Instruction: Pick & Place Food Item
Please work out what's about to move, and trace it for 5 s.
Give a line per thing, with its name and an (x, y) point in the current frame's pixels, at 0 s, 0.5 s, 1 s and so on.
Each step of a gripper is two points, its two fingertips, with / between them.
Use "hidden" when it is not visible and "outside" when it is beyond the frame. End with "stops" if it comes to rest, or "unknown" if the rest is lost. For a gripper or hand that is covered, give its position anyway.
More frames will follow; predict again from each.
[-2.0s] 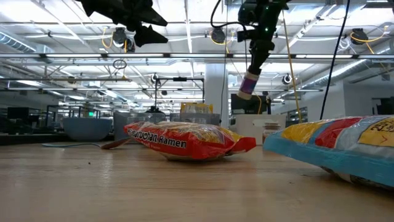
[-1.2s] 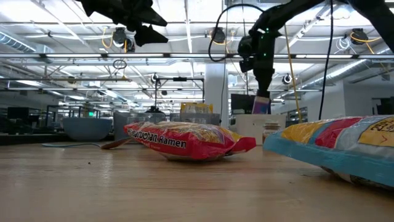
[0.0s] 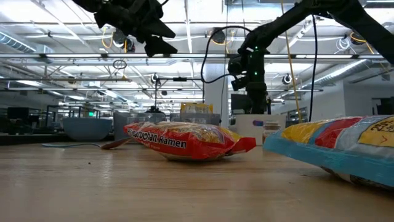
robot's left gripper: (177, 51)/(174, 36) (177, 51)/(174, 36) (176, 52)/(173, 37) (176, 51)/(173, 37) (150, 41)/(145, 25) (131, 49)/(123, 30) (125, 60)/(120, 40) (125, 56)/(121, 37) (115, 85)/(114, 68) (106, 97)/(104, 89) (117, 95)/(121, 99)
robot's right gripper: (259, 113)/(259, 113) (258, 114)/(258, 114) (257, 114)/(257, 112) (257, 95)/(256, 92) (236, 57)/(241, 59) (248, 37)/(248, 46) (260, 46)/(256, 56) (256, 75)/(253, 83) (241, 74)/(240, 79) (241, 73)/(240, 80) (248, 84)/(242, 90)

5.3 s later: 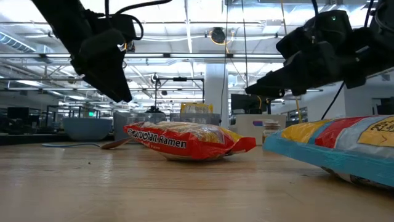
iridescent metal spoon: (87, 144) (87, 144) (87, 144) (87, 144) (87, 144) (89, 144) (79, 142) (85, 120) (96, 94) (109, 72) (128, 66)
robot's left gripper: (122, 102)/(131, 101) (118, 121)/(133, 126) (121, 122)/(135, 137) (116, 129)/(129, 145) (111, 134)/(122, 149) (115, 140)/(119, 146) (118, 143)/(118, 144) (130, 121)/(130, 122) (135, 48)/(135, 48) (129, 50)/(130, 50) (135, 31)/(135, 31)
robot's right gripper: (256, 83)/(246, 91) (269, 90)/(253, 97) (283, 104)/(265, 108) (285, 101)/(266, 106) (283, 98)/(265, 103) (283, 98)/(265, 103) (283, 98)/(265, 103) (274, 92)/(260, 99) (268, 62)/(253, 73) (231, 35)/(222, 46) (192, 50)/(185, 59)

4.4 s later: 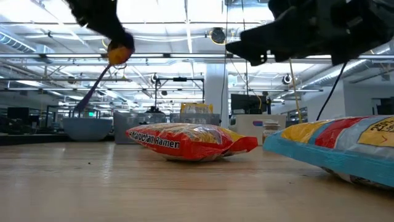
iridescent metal spoon: (105, 73) (125, 67) (141, 61) (147, 52) (151, 50) (150, 53) (150, 57) (151, 62) (152, 67) (153, 71) (154, 72)
robot's left gripper: (131, 46)/(131, 45) (134, 37)/(134, 37) (141, 10)/(141, 10) outside outside (145, 2)/(144, 2) (147, 8)/(145, 4) (154, 20)/(146, 3) (145, 24)/(138, 7) (151, 31)/(146, 18) (150, 28)/(142, 12)
robot's right gripper: (237, 36)/(225, 47) (203, 48)/(194, 58) (159, 44)/(155, 56) (145, 37)/(147, 48) (145, 44)/(147, 51) (147, 51)/(147, 52) (147, 54)/(147, 54) (147, 54)/(147, 54) (149, 64)/(149, 64) (149, 69)/(149, 69) (150, 70)/(150, 70)

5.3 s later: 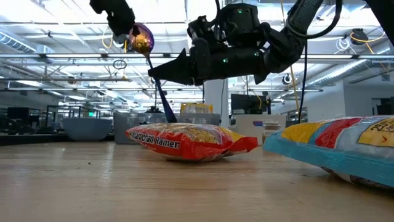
iridescent metal spoon: (155, 73) (153, 73) (153, 73) (153, 73) (153, 73) (148, 75) (138, 63) (134, 62) (138, 84) (138, 104) (139, 113)
robot's left gripper: (142, 38)/(135, 22) (147, 48)/(141, 32) (145, 47)/(139, 33) (142, 42)/(141, 38) (141, 39)/(140, 38) (136, 42)/(135, 42) (127, 33)/(127, 33) (129, 33)/(129, 33) (137, 76)/(137, 77) (140, 85)/(140, 85) (140, 101)/(140, 102)
robot's right gripper: (151, 73)/(151, 73) (149, 72)/(149, 72) (149, 72)/(149, 72) (149, 72)/(149, 72) (149, 72)/(149, 72) (148, 71)/(149, 72) (148, 73)/(154, 76) (149, 74)/(156, 78) (148, 82)/(156, 87) (185, 72)/(193, 75) (208, 71)/(215, 76)

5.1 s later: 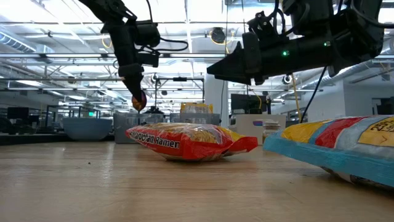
iridescent metal spoon: (139, 114) (148, 115) (150, 120) (147, 123) (145, 125) (140, 127) hidden hidden hidden hidden hidden
robot's left gripper: (141, 102)/(141, 102) (148, 106)/(148, 106) (148, 113)/(148, 113) (147, 118)/(147, 118) (147, 118)/(147, 119) (148, 116)/(149, 117) (156, 102)/(157, 103) (160, 61)/(161, 55) (138, 42)/(133, 30) (123, 46)/(114, 33) (124, 51)/(117, 38)
robot's right gripper: (208, 72)/(215, 77) (208, 73)/(215, 77) (208, 72)/(215, 77) (208, 72)/(215, 77) (208, 72)/(215, 77) (208, 72)/(215, 77) (208, 74)/(215, 79) (208, 75)/(215, 79) (208, 76)/(216, 81) (208, 75)/(217, 84) (210, 91)/(218, 98)

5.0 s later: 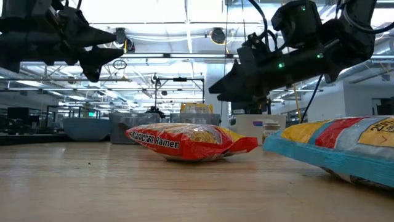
orange snack packet: hidden hidden hidden hidden hidden hidden hidden hidden hidden (158, 129) (148, 120)
robot's left gripper: (124, 51)/(117, 38) (128, 89)/(124, 82) (135, 103)/(135, 96) (130, 114)/(136, 104) (129, 130)/(137, 119) (139, 138)/(148, 128) (139, 140)/(147, 131) (141, 137)/(147, 131) (144, 134)/(144, 134) (147, 128)/(147, 128) (140, 104)/(140, 104)
robot's right gripper: (210, 91)/(218, 98) (206, 98)/(213, 105) (190, 97)/(196, 103) (185, 96)/(191, 100) (186, 98)/(191, 101) (188, 102)/(192, 103) stops

